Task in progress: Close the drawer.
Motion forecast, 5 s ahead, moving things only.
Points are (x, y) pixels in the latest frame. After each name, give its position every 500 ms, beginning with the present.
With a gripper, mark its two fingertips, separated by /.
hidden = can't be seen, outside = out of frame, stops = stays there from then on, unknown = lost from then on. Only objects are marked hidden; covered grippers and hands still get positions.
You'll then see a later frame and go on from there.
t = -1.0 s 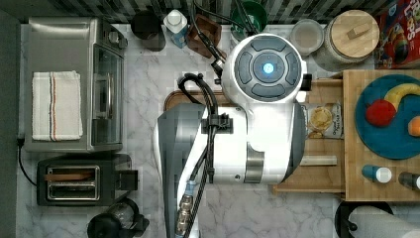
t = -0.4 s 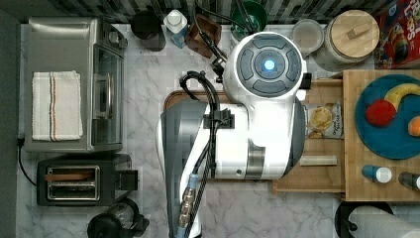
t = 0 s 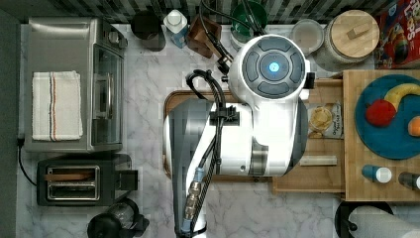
wooden drawer with black handle: (307, 135) (307, 135) (307, 135) (307, 135) (307, 135) (307, 135) (307, 135) (307, 135) (307, 135) (322, 135) (342, 135)
bag of potato chips: (314, 122) (314, 122) (314, 122) (314, 122) (314, 122) (314, 122) (314, 122) (314, 122) (314, 122) (328, 122) (339, 122)
pale rectangular stick: (318, 160) (318, 160) (318, 160) (318, 160) (318, 160) (318, 160) (318, 160) (318, 160) (318, 160) (332, 160) (342, 160)
gripper: (257, 100)/(231, 72) (252, 102)/(222, 82) (240, 111)/(209, 100) (226, 114)/(194, 111) (232, 115)/(203, 115) (232, 127)/(211, 127) (229, 130)/(222, 130) (235, 125)/(230, 126) (250, 132)/(244, 132) (267, 137)/(262, 138) (287, 126)/(282, 126)

